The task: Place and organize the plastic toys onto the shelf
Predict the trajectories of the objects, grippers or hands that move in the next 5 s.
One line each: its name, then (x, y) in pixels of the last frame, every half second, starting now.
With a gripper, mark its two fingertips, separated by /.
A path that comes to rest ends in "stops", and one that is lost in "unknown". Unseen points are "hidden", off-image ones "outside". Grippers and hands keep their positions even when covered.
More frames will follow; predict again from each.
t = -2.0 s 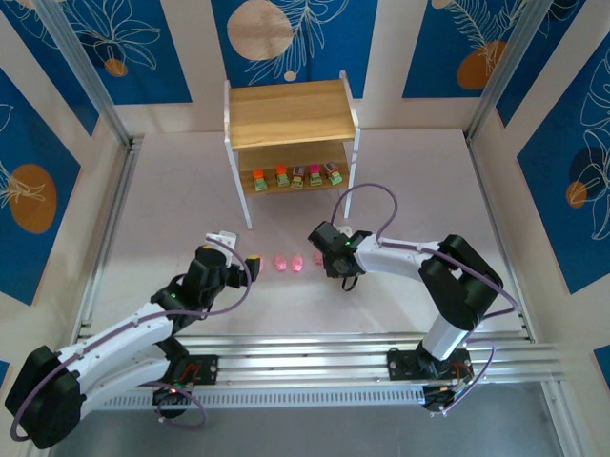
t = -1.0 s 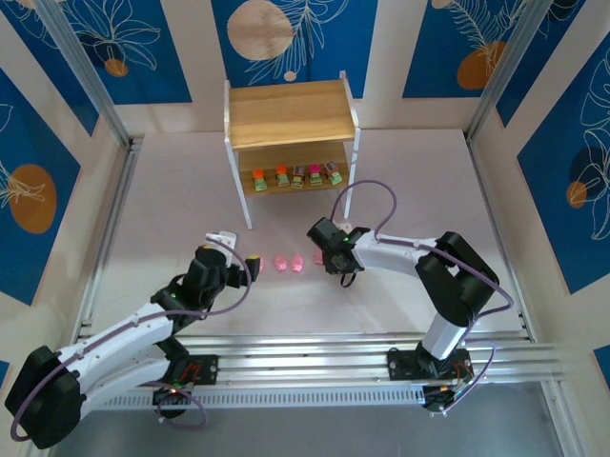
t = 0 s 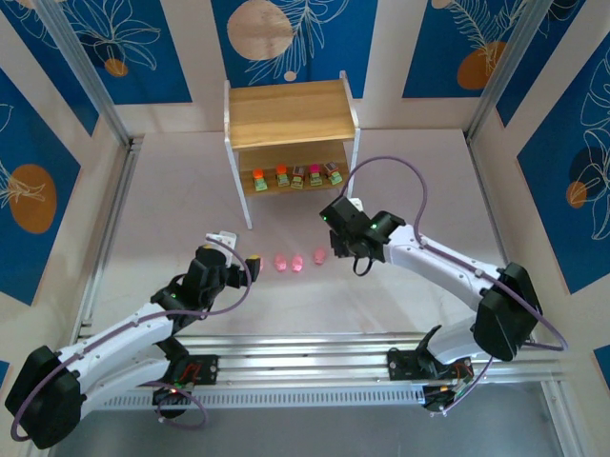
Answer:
robot's left gripper: (219, 248)/(253, 256) (223, 250)/(255, 259) (230, 251)/(261, 263) stops
robot's right gripper: (344, 241)/(353, 240) (344, 207)/(354, 205) (345, 168)/(356, 166) (335, 134)/(346, 132) (333, 120)/(344, 118) (330, 119)/(341, 117) (327, 119)/(342, 116) (330, 117)/(345, 114) (326, 118)/(345, 113) (329, 112)/(352, 106) (335, 144)/(363, 136)

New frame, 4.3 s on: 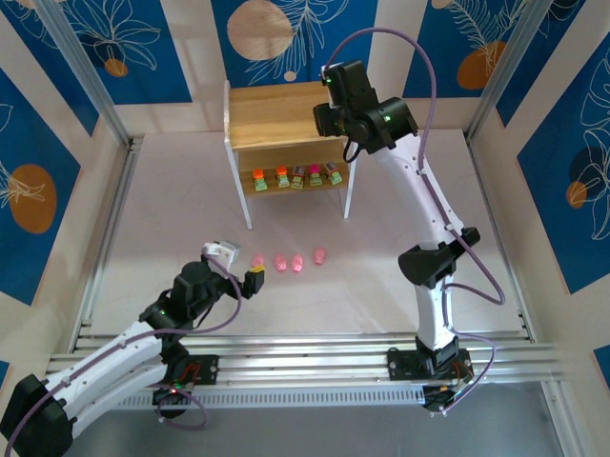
robot's right gripper: (325, 116)/(346, 110) (336, 125)/(362, 118) (331, 175)/(363, 166) (325, 218)/(357, 210) (324, 240)/(353, 235) (314, 249)/(342, 246) (311, 257)/(334, 254) (310, 257)/(330, 255) stops

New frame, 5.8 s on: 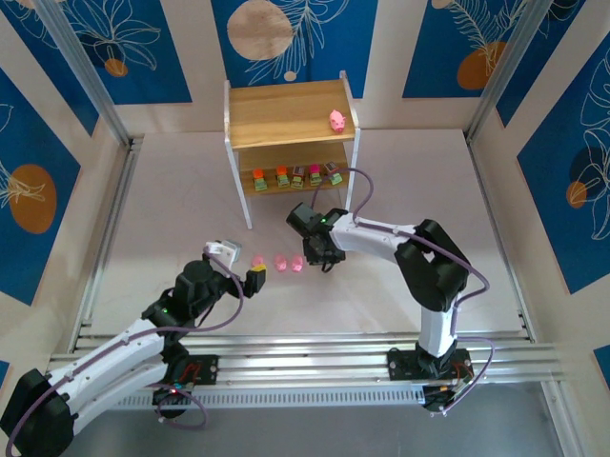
robot's left gripper: (232, 251)/(262, 264) (232, 251)/(262, 264) (232, 250)/(262, 264) (230, 249)/(260, 263) (221, 247)/(253, 258) stops
robot's right gripper: (319, 257)/(329, 256) (315, 245)/(325, 243) (315, 224)/(326, 223) (319, 196)/(330, 194) (319, 166)/(331, 163) (322, 135)/(334, 132) (322, 127)/(334, 124) (316, 129)/(327, 126) (317, 127)/(330, 123) stops

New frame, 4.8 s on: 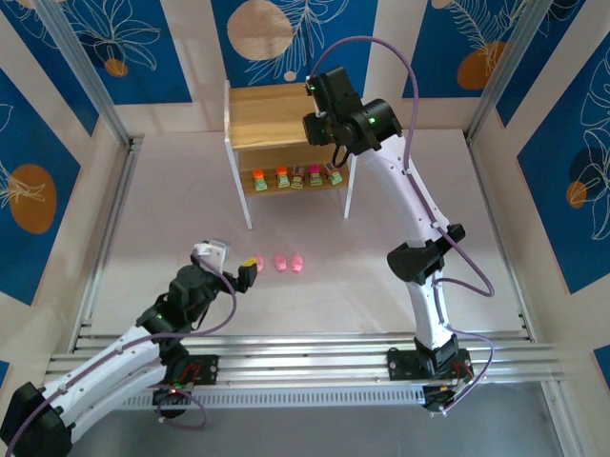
robot's right gripper: (314, 126)/(331, 121) (324, 118)/(342, 113) (317, 144)/(336, 137) (308, 187)/(332, 178) (301, 211)/(332, 202) (296, 233)/(332, 224) (291, 254)/(317, 248) (288, 261)/(306, 258) (288, 265)/(304, 261) (291, 263)/(307, 261) (295, 265)/(309, 262)

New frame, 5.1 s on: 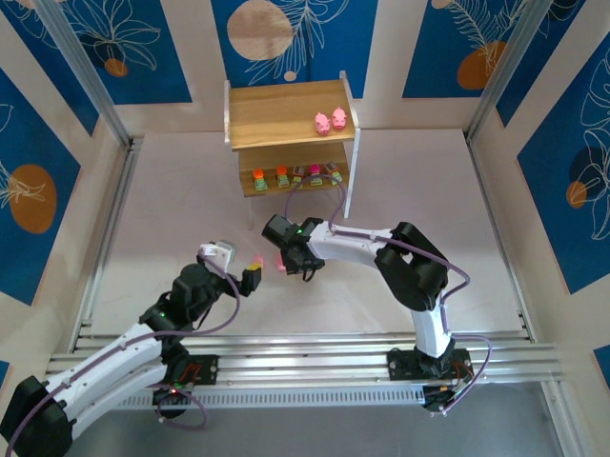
robot's right gripper: (296, 265)/(310, 262) (297, 264)/(312, 261) (295, 262)/(309, 258) (297, 261)/(308, 258) (302, 260)/(311, 257) (301, 242)/(311, 239) (298, 220)/(308, 217) (298, 188)/(308, 185) (297, 151)/(308, 148) (304, 136)/(315, 133) (305, 128)/(316, 125)

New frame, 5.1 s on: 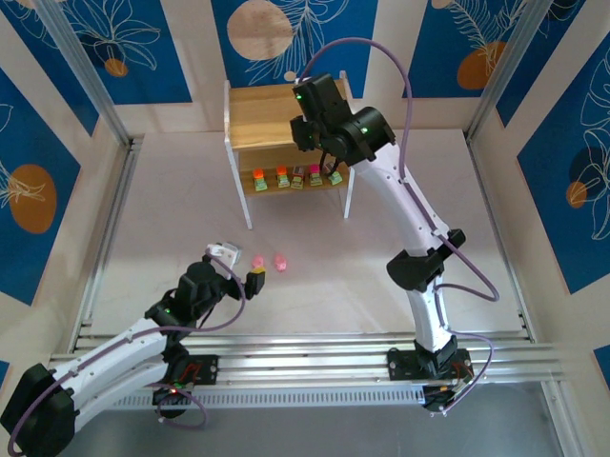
robot's left gripper: (231, 254)/(261, 267) (231, 254)/(261, 267) (231, 254)/(261, 267) (231, 254)/(261, 267) (230, 254)/(260, 267) (227, 252)/(259, 263) (222, 255)/(255, 262) (223, 256)/(255, 260) (232, 257)/(261, 260) (236, 260)/(261, 263) (246, 260)/(267, 262)
robot's right gripper: (303, 128)/(314, 125) (301, 128)/(313, 124) (301, 125)/(314, 121) (299, 123)/(316, 119) (302, 117)/(322, 111) (318, 148)/(340, 140) (333, 197)/(353, 191) (344, 232)/(364, 227) (350, 257)/(373, 252) (348, 265)/(379, 258) (349, 267)/(379, 260)

